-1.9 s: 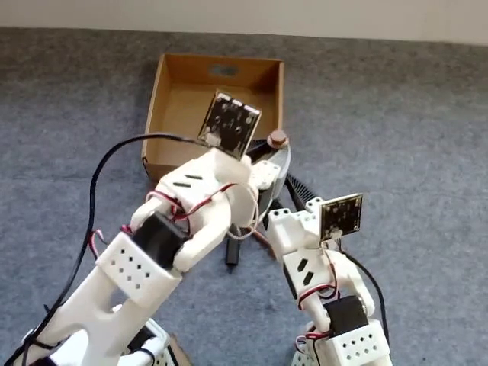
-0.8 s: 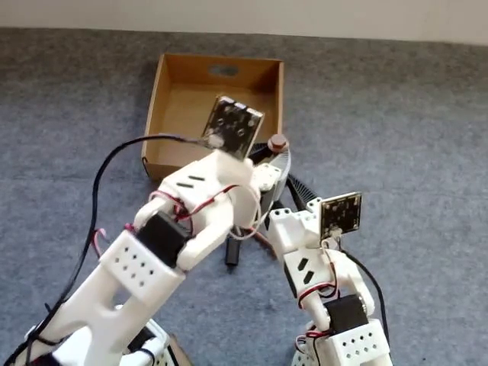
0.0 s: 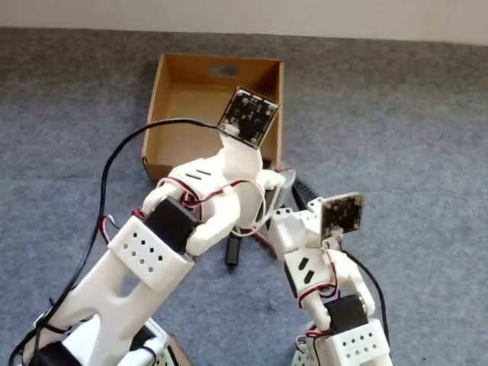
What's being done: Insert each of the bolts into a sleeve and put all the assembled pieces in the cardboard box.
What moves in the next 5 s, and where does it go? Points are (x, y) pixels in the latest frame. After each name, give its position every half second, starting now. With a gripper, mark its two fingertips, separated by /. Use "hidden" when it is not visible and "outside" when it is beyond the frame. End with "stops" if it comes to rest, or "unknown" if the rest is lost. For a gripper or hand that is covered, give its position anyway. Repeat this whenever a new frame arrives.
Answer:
copper bolt: (281, 174) (281, 174) (281, 174) (276, 168) (264, 150) (251, 133) (247, 136) (247, 144) (247, 148) stops
black sleeve: hidden hidden hidden (281, 178) hidden hidden hidden (246, 136) (247, 142) (247, 144) (248, 146)
left gripper: (268, 161)/(294, 171) (222, 181)/(246, 188) (176, 200)/(198, 206) (149, 213)/(170, 217) (150, 215)/(170, 219) stops
right gripper: (272, 177)/(291, 176) (271, 176)/(291, 175) (270, 176)/(291, 174) (265, 167)/(286, 166) (254, 147)/(273, 146) (243, 126)/(260, 126) (240, 128)/(256, 128) (239, 135)/(255, 135) (239, 140)/(255, 140) (240, 143)/(255, 143) (240, 145)/(256, 145)

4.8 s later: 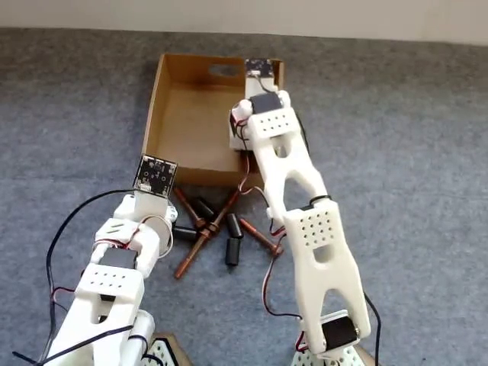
copper bolt: (248, 150) (249, 151) hidden hidden hidden hidden (266, 153) stops
black sleeve: (248, 146) (248, 148) hidden hidden hidden hidden (266, 149) stops
left gripper: (150, 217)/(171, 222) (150, 217)/(171, 222) (150, 217)/(171, 222) (150, 217)/(171, 222) (150, 217)/(171, 222) (150, 217)/(171, 222) (150, 217)/(171, 222) (150, 217)/(171, 222) (145, 217)/(166, 221) (139, 216)/(160, 220) (136, 216)/(156, 219)
right gripper: (240, 144)/(255, 144) (241, 146)/(256, 146) (242, 147)/(258, 147) (243, 147)/(261, 147) (244, 147)/(264, 147) (249, 127)/(269, 127) (253, 115)/(273, 115) (257, 101)/(279, 101) (247, 142)/(269, 139) (234, 197)/(254, 190) (235, 225)/(254, 217)

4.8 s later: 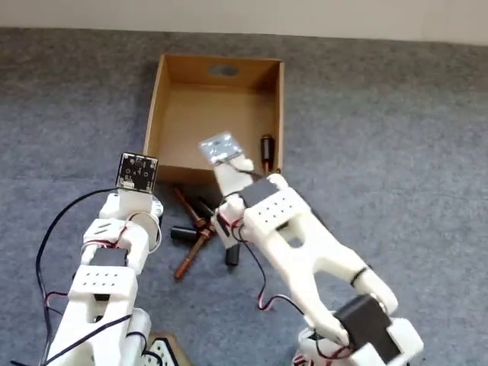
black sleeve: hidden hidden hidden (300, 195) (315, 213) (327, 227) (329, 227) hidden hidden hidden hidden
left gripper: (136, 216)/(156, 219) (136, 216)/(156, 219) (136, 216)/(156, 219) (136, 216)/(156, 219) (136, 216)/(156, 219) (136, 216)/(156, 219) (136, 216)/(156, 219) (136, 216)/(156, 219) (147, 219)/(167, 224) (166, 224)/(186, 231) (185, 229)/(204, 239)
right gripper: (226, 230)/(246, 221) (249, 218)/(267, 211) (271, 205)/(289, 201) (294, 192)/(310, 191) (308, 209)/(324, 206) (319, 222)/(335, 219) (321, 223)/(337, 220) (313, 220)/(329, 218) (306, 220)/(322, 218) (305, 224)/(321, 222) (303, 228)/(319, 226)

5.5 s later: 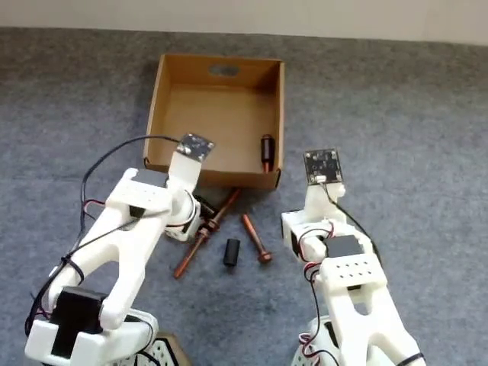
copper bolt: (191, 252) (191, 252) (191, 252) (191, 251) (191, 250) (188, 247) (192, 255) (194, 236) (194, 197) (194, 158) (210, 120)
black sleeve: hidden hidden hidden hidden hidden hidden hidden hidden hidden (303, 181) (292, 180)
left gripper: (172, 224)/(192, 233) (163, 214)/(183, 221) (187, 224)/(206, 233) (188, 228)/(206, 237) (190, 231)/(206, 241) (191, 232)/(202, 239) (199, 242)/(207, 249) (199, 224)/(209, 231) (194, 187)/(207, 192) (189, 150)/(204, 153) (202, 114)/(220, 115)
right gripper: (303, 229)/(319, 226) (303, 229)/(319, 226) (303, 229)/(319, 226) (303, 229)/(319, 226) (303, 229)/(319, 226) (303, 229)/(319, 226) (303, 229)/(319, 226) (300, 218)/(317, 216) (297, 200)/(315, 199) (293, 183)/(312, 182) (281, 174)/(301, 175)

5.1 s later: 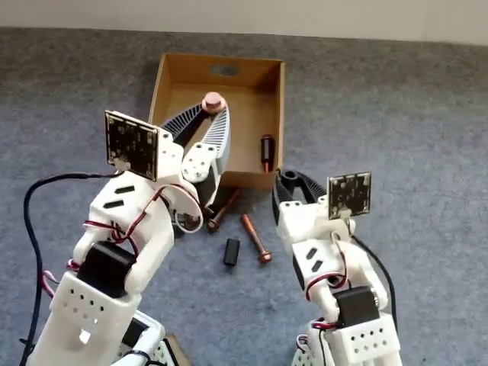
copper bolt: (213, 113) (249, 104) (279, 114) (294, 126) (294, 133) (298, 137) (301, 140) (303, 144) (301, 149) (300, 154) (297, 158)
left gripper: (206, 107)/(224, 108) (240, 95)/(260, 98) (272, 104)/(289, 108) (287, 116)/(304, 121) (288, 123)/(304, 128) (292, 126)/(308, 132) (296, 129)/(312, 135) (298, 133)/(313, 139) (297, 139)/(311, 145) (296, 145)/(310, 150) (292, 149)/(306, 155)

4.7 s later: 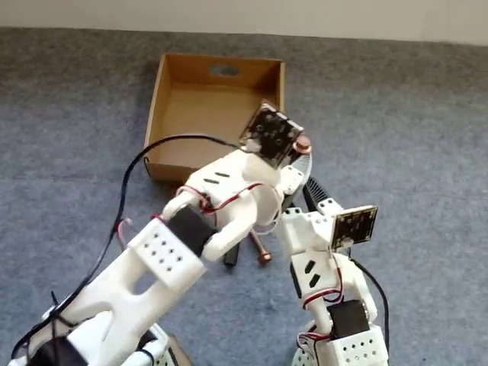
copper bolt: (299, 156) (295, 159) (291, 163) (288, 166) (285, 166) (284, 176) (284, 176) (284, 139) (284, 103) (269, 102) (251, 111)
black sleeve: hidden hidden hidden hidden hidden (284, 178) (284, 178) (284, 142) (284, 105) hidden hidden
left gripper: (295, 147)/(309, 153) (290, 151)/(304, 156) (286, 155)/(300, 160) (281, 159)/(296, 164) (274, 159)/(292, 165) (229, 158)/(249, 165) (159, 183)/(181, 188) (159, 191)/(181, 197) (159, 200)/(181, 206) stops
right gripper: (284, 174)/(303, 172) (281, 174)/(301, 172) (278, 174)/(298, 172) (276, 173)/(296, 172) (274, 172)/(295, 170) (274, 172)/(296, 170) (273, 172)/(295, 170) (272, 136)/(296, 134) (271, 100)/(296, 99) (258, 98)/(280, 97) (243, 104)/(260, 104)

